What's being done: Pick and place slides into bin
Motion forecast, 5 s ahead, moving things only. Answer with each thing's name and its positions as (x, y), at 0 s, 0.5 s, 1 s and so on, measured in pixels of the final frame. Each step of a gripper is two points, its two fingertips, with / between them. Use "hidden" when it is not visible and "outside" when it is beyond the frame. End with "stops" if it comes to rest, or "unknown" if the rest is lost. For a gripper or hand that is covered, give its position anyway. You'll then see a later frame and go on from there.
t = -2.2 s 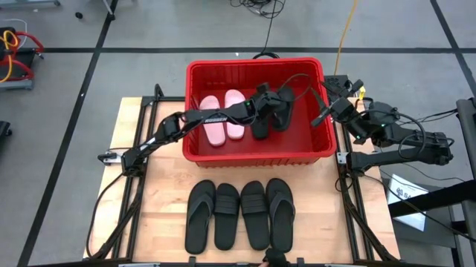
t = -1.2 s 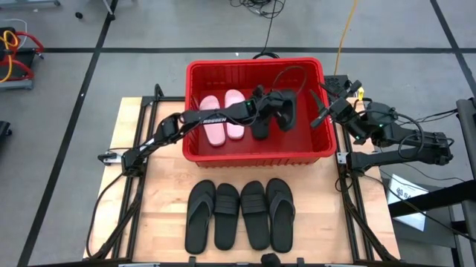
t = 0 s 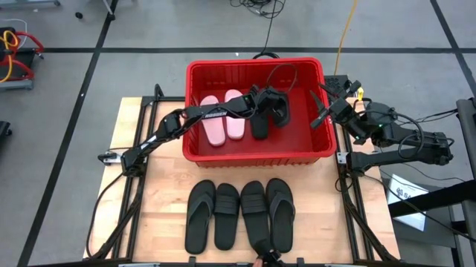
robot's left gripper: (273, 97)/(274, 98) (273, 98)/(276, 101) (273, 97)/(275, 101) (265, 89)/(268, 94) (237, 111)/(240, 116) (229, 159)/(232, 165) (210, 203)/(213, 208) (193, 213)/(195, 219) (196, 202)/(198, 207) (195, 197)/(197, 201) (195, 195)/(196, 197)
robot's right gripper: (311, 90)/(317, 84) (311, 90)/(317, 84) (311, 90)/(317, 84) (310, 91)/(316, 85) (308, 96)/(313, 90) (300, 108)/(304, 100) (300, 151)/(297, 144) stops

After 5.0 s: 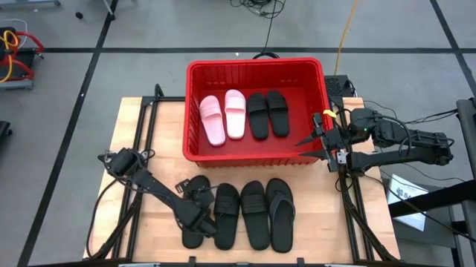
black flip-flop: (196, 211) (199, 211) (206, 212) (220, 185) (219, 121) (218, 105) (217, 114) (215, 116) (212, 117) (211, 116) (210, 113)
robot's left gripper: (195, 195)/(196, 197) (200, 195)/(200, 195) (207, 196)/(207, 196) (221, 165)/(221, 165) (214, 90)/(214, 90) (214, 90)/(214, 90) (212, 99)/(212, 99) (208, 102)/(208, 102) (206, 101)/(209, 102) (205, 100)/(209, 103) (204, 98)/(208, 101)

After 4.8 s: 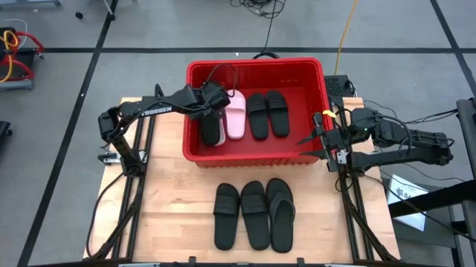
robot's left gripper: (203, 97)/(208, 100) (204, 98)/(208, 101) (213, 115)/(217, 118) (213, 119)/(216, 124) (213, 125)/(214, 131) (212, 130)/(214, 136) (212, 122)/(214, 128) (217, 106)/(221, 109) (216, 101)/(222, 103) (219, 104)/(224, 106) (220, 105)/(220, 105)

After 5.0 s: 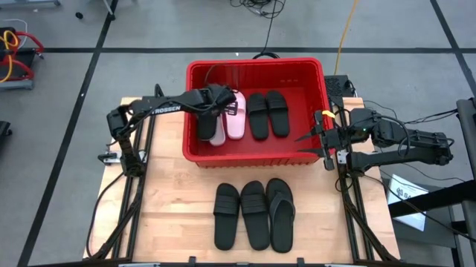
black flip-flop: (208, 113) (213, 119) (210, 121) stops
robot's left gripper: (220, 105)/(220, 105) (219, 108)/(219, 108) (218, 113)/(218, 113) (218, 116)/(221, 116) (217, 118)/(223, 119) (216, 112)/(222, 115) (221, 141)/(224, 148) (220, 182)/(223, 189) (220, 185)/(223, 192) stops
robot's right gripper: (298, 150)/(296, 142) (298, 150)/(296, 142) (297, 150)/(296, 142) (298, 150)/(296, 142) (298, 150)/(296, 142) (299, 150)/(297, 142) (306, 153)/(303, 145) (309, 163)/(306, 156) (325, 194)/(321, 188) (312, 211)/(308, 205) (304, 210)/(301, 205)

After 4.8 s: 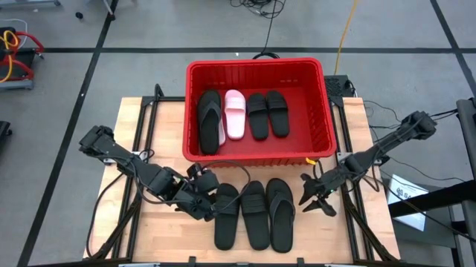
robot's right gripper: (303, 212)/(300, 207) (302, 209)/(299, 204) (299, 211)/(296, 206) (296, 213)/(293, 208) (295, 212)/(292, 207) (293, 213)/(290, 208) (291, 216)/(288, 211) (289, 214)/(289, 214) (288, 214)/(286, 211) (289, 216)/(284, 209) (288, 214)/(284, 208)

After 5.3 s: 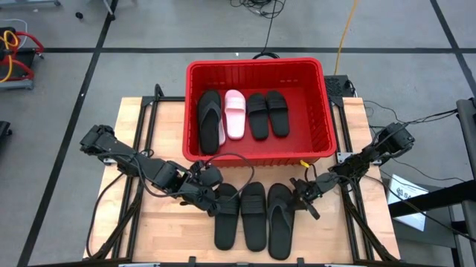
black flip-flop: (280, 221) (280, 217) (279, 212) (278, 193) (275, 150) (269, 114) (252, 108) (246, 113) (240, 118) (238, 122) (237, 122)
robot's left gripper: (222, 183)/(225, 190) (222, 183)/(225, 190) (222, 183)/(225, 190) (223, 181)/(225, 189) (228, 178)/(231, 185) (224, 167)/(227, 174) (223, 158)/(227, 165) (224, 152)/(229, 159) (226, 149)/(230, 155) stops
robot's right gripper: (285, 211)/(284, 209) (285, 210)/(285, 210) (287, 208)/(287, 208) (289, 204)/(289, 204) (285, 163)/(285, 163) (278, 118)/(278, 118) (256, 112)/(256, 112) (246, 118)/(246, 118) (240, 118)/(240, 118) stops

